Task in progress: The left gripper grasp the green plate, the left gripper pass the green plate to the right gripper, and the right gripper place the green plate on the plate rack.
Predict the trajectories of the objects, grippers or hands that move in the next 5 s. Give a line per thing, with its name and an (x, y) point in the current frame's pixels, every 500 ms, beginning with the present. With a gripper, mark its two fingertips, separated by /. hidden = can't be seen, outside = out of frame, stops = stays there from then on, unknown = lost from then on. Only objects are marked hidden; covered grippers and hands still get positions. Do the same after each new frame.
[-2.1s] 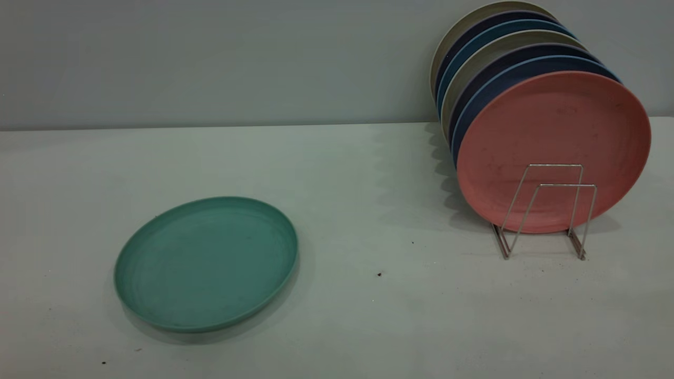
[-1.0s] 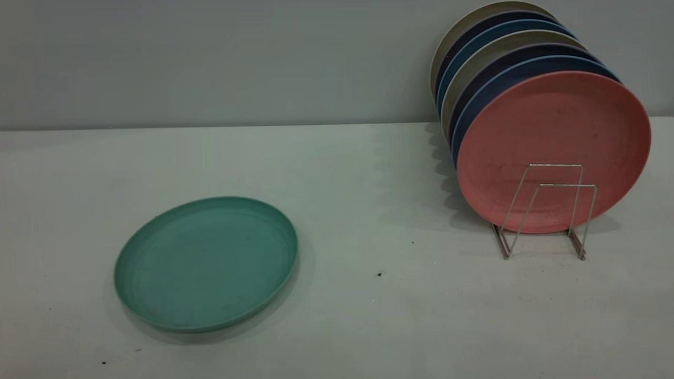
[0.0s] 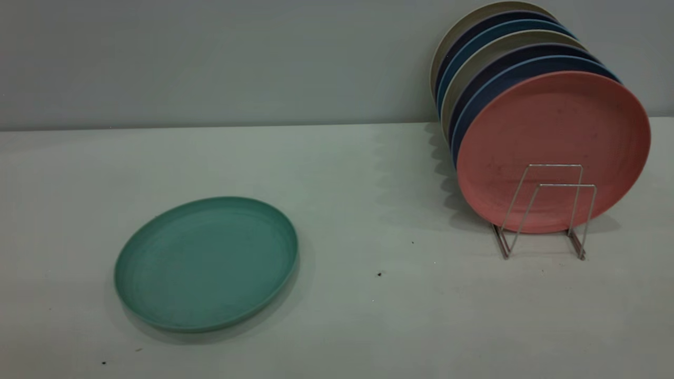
green plate: (206, 263) (206, 263) (206, 263) (206, 263) (206, 263) (205, 246) (215, 215) (272, 217) (354, 214) (381, 214) (404, 214)
robot's left gripper: outside outside (132, 185)/(162, 166) (73, 243)/(96, 216) (97, 296)/(118, 267) (124, 294)/(136, 275) (133, 249)/(134, 248) (197, 248)/(198, 248) (273, 227)/(274, 227) (308, 239)/(308, 239) (320, 226)/(321, 225)
robot's right gripper: outside outside outside outside outside outside (649, 139)/outside (522, 203)/(545, 208) (476, 212)/(491, 218) (476, 196)/(491, 202) (490, 201)/(494, 202)

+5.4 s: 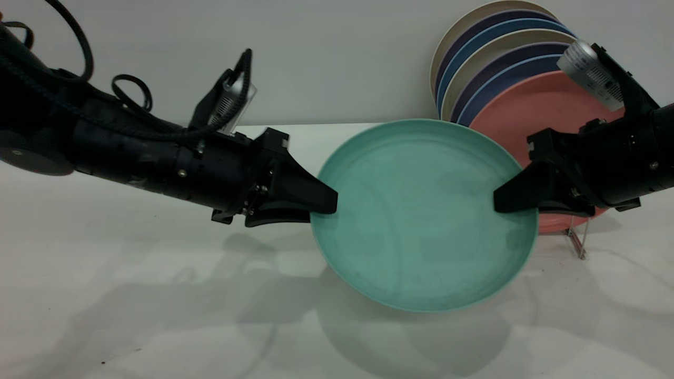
green plate: (424, 215) (408, 213) (445, 254) (564, 134) (580, 81) (580, 71) (586, 69) (587, 73) (580, 87) (576, 101) (569, 123)
robot's left gripper: (327, 212)/(337, 204) (252, 240)/(274, 216) (123, 269)/(151, 257) (95, 231)/(129, 223) (97, 227)/(131, 220) stops
robot's right gripper: (499, 203)/(501, 204) (487, 199)/(489, 200) (506, 212)/(508, 211) (599, 47)/(600, 45) outside outside outside outside outside (603, 18)/(603, 13) (596, 31)/(595, 15)

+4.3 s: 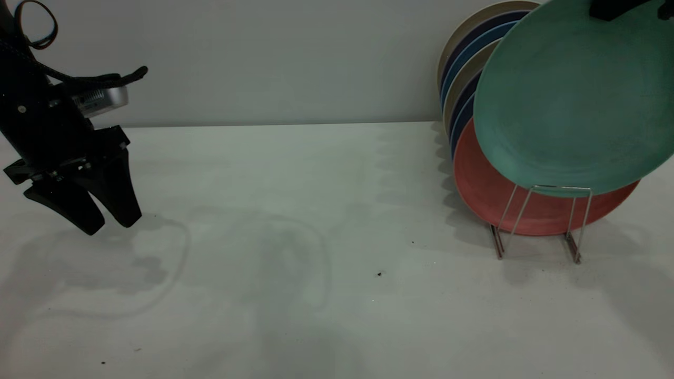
green plate: (578, 94) (571, 115) (574, 152) (565, 173) (558, 175) stops
robot's left gripper: (98, 226)/(132, 218) (99, 225)/(133, 217) (99, 225)/(133, 217) (99, 223)/(134, 216) (11, 171)/(58, 169) outside outside outside outside outside outside
robot's right gripper: (602, 11)/(602, 7) (601, 28)/(600, 17) (585, 36)/(586, 18) (585, 65)/(596, 56) outside outside outside outside outside outside outside

